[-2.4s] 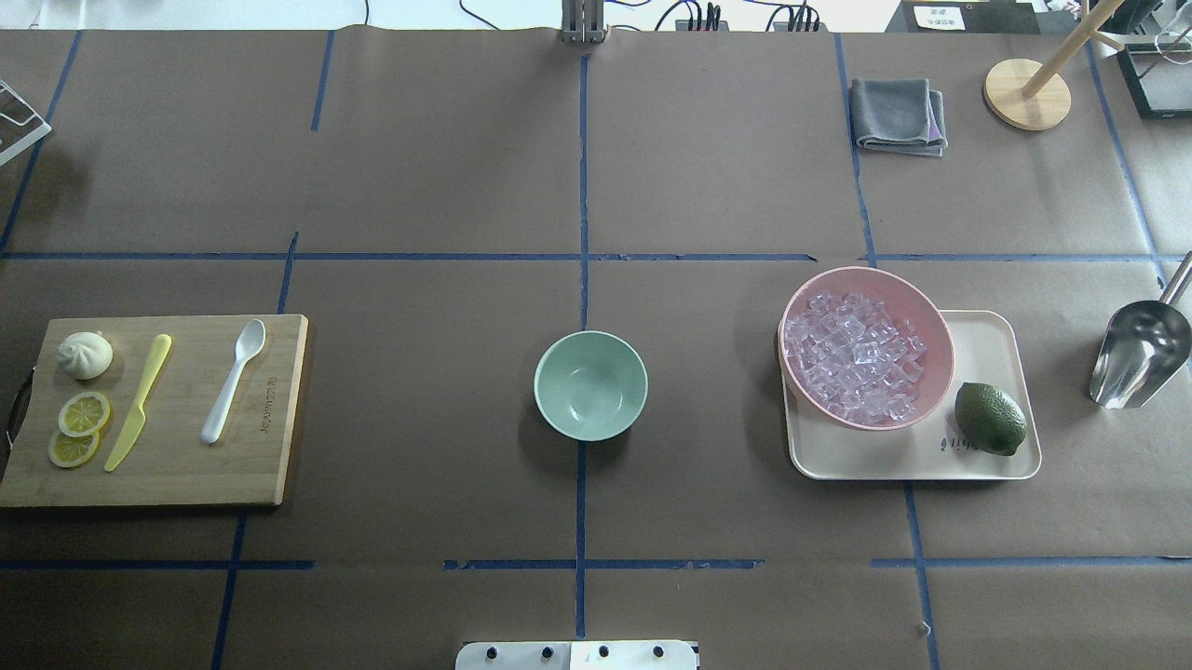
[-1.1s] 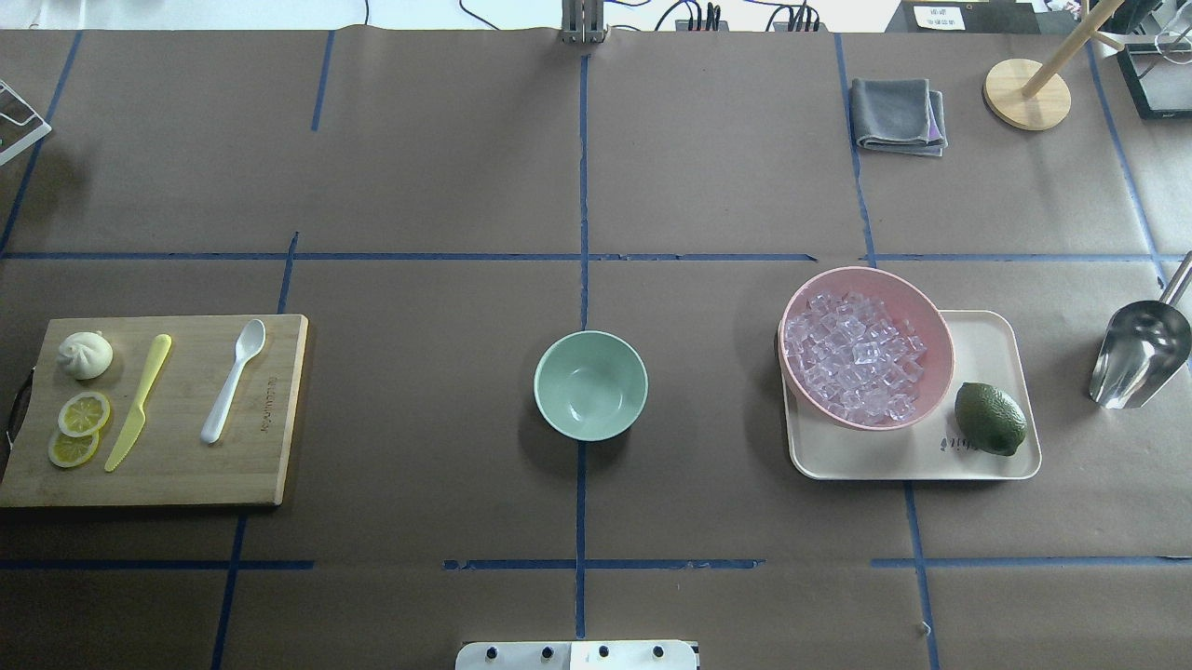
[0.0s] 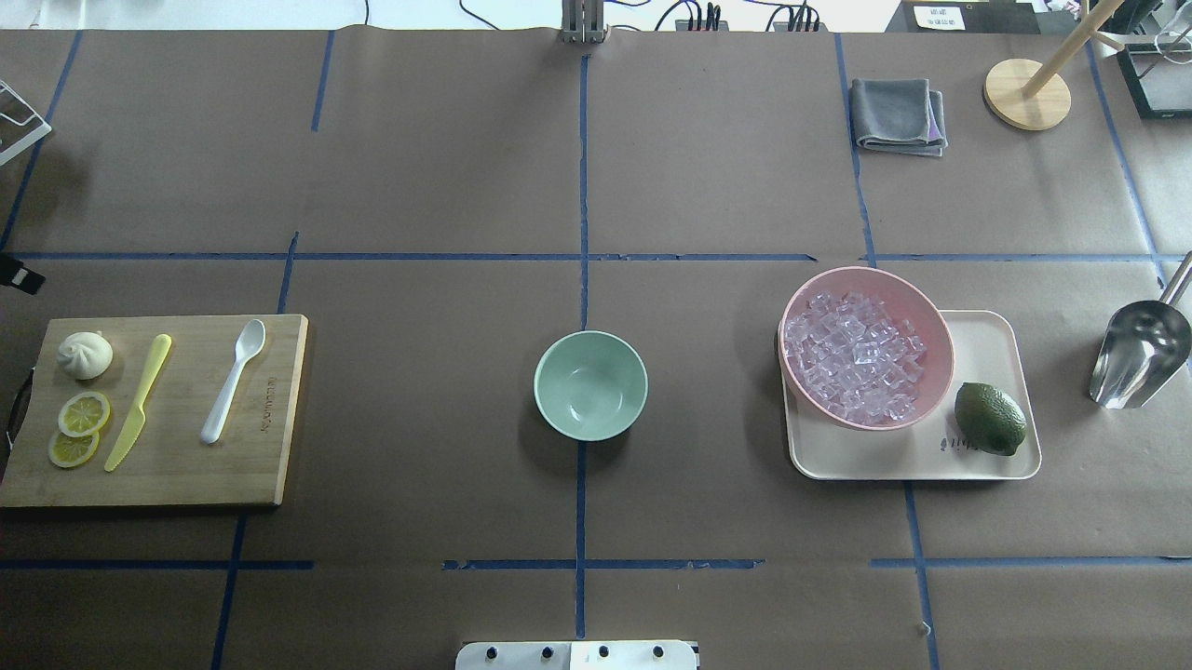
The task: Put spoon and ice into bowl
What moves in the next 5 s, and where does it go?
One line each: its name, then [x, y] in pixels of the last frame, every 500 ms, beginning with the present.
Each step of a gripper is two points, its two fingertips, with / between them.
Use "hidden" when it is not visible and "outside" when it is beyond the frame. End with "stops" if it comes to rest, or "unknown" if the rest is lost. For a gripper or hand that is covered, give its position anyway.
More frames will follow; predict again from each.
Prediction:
white plastic spoon: [235, 378] [235, 378] [235, 378] [235, 378] [235, 378] [235, 378] [262, 360] [351, 361] [452, 377] [525, 402] [569, 414]
robot's left gripper: outside/[33, 285] [98, 324]/[158, 345] [173, 374]/[234, 393] [201, 379]/[258, 398] [215, 384]/[251, 396] [226, 389]/[240, 394] [248, 374]/[260, 379] [339, 358]/[349, 365] [439, 384]/[449, 392] [513, 412]/[523, 420] [557, 410]/[571, 420]

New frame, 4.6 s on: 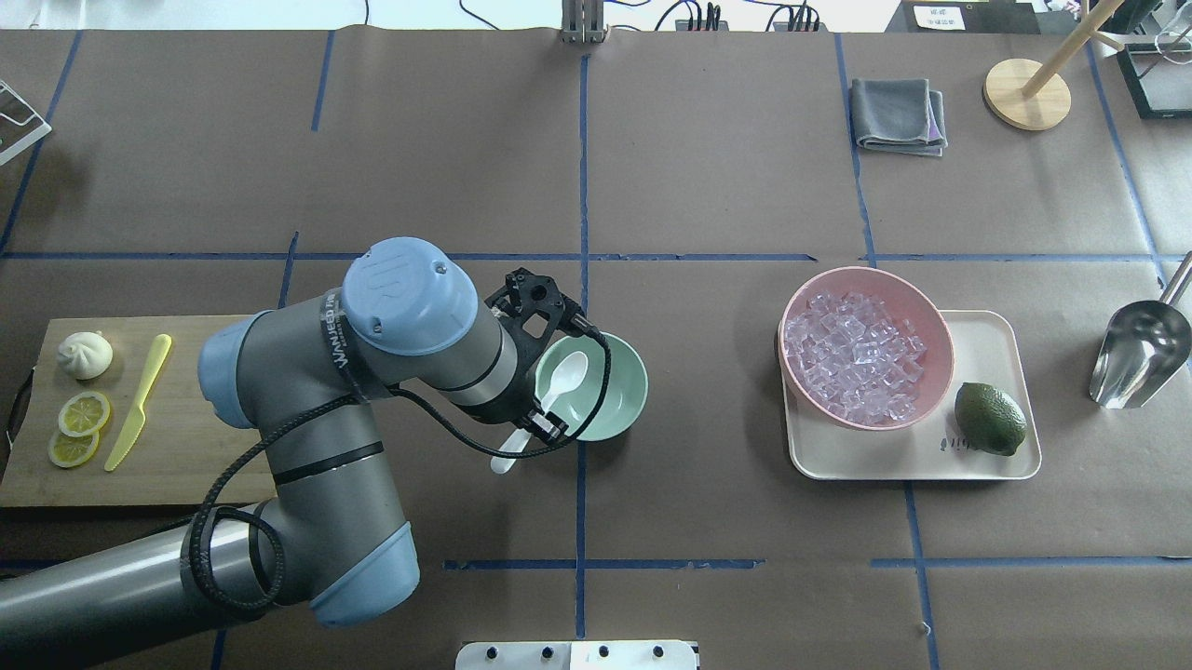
white plastic spoon: [542, 408] [572, 413] [574, 404] stops
robot's left gripper: [529, 417]/[540, 425] [557, 404]/[572, 415] [525, 371]/[583, 412] [398, 324]/[456, 366] [153, 263]/[225, 292] outside/[8, 288] outside outside stops
robot's right gripper: outside outside outside outside outside outside outside [1084, 279]/[1156, 270] [899, 308]/[977, 304] [831, 337]/[903, 331] [826, 351]/[892, 344]

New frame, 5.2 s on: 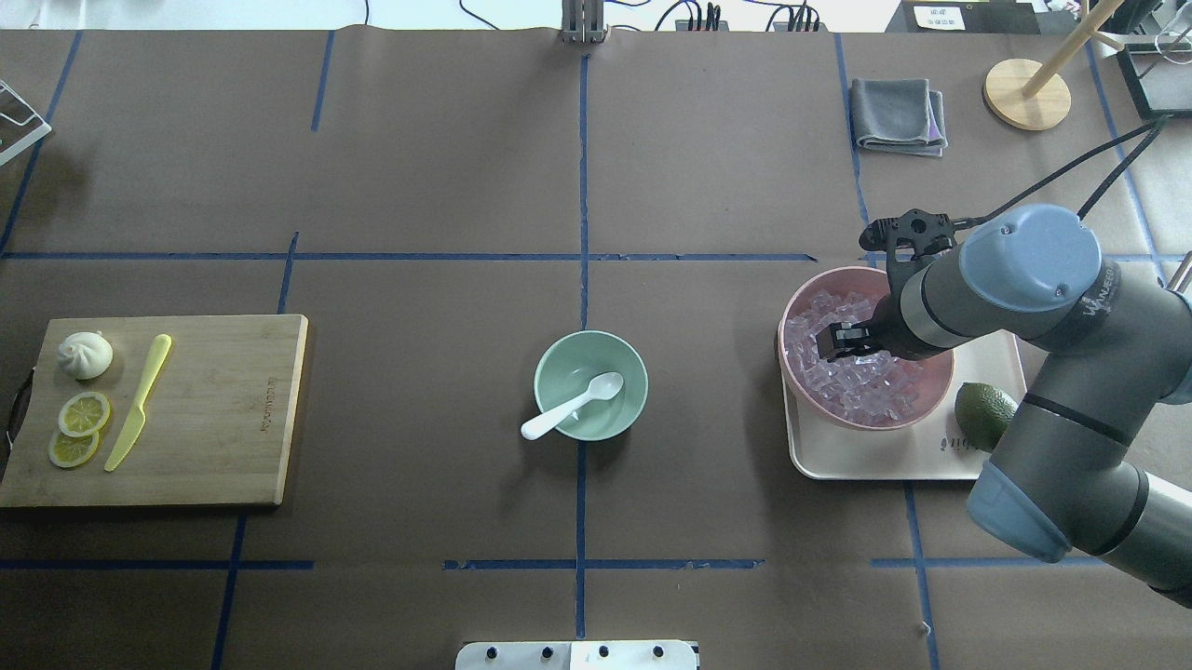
clear ice cube: [840, 348] [840, 348] [812, 336] [739, 333] [665, 337] hidden hidden hidden [617, 383] stops
robot's right gripper: [828, 354]/[888, 348] [839, 354]/[868, 351] [823, 342]/[844, 341] [734, 322]/[755, 326] [627, 340]/[647, 348] [598, 367]/[617, 374] [596, 374]/[615, 382] [583, 370]/[629, 389] [554, 345]/[623, 369] [606, 302]/[682, 315] [769, 240]/[848, 235]

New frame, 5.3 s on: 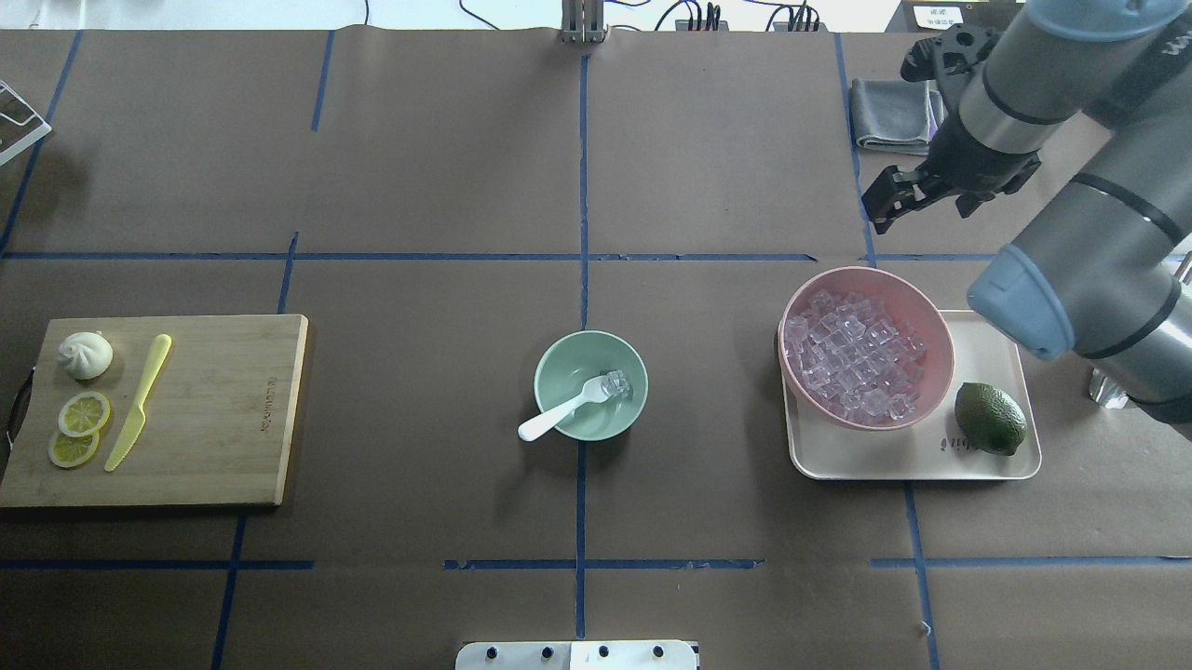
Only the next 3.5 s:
robot's right gripper: [880, 229]/[957, 213] [1102, 249]/[1174, 222] outside outside outside stops

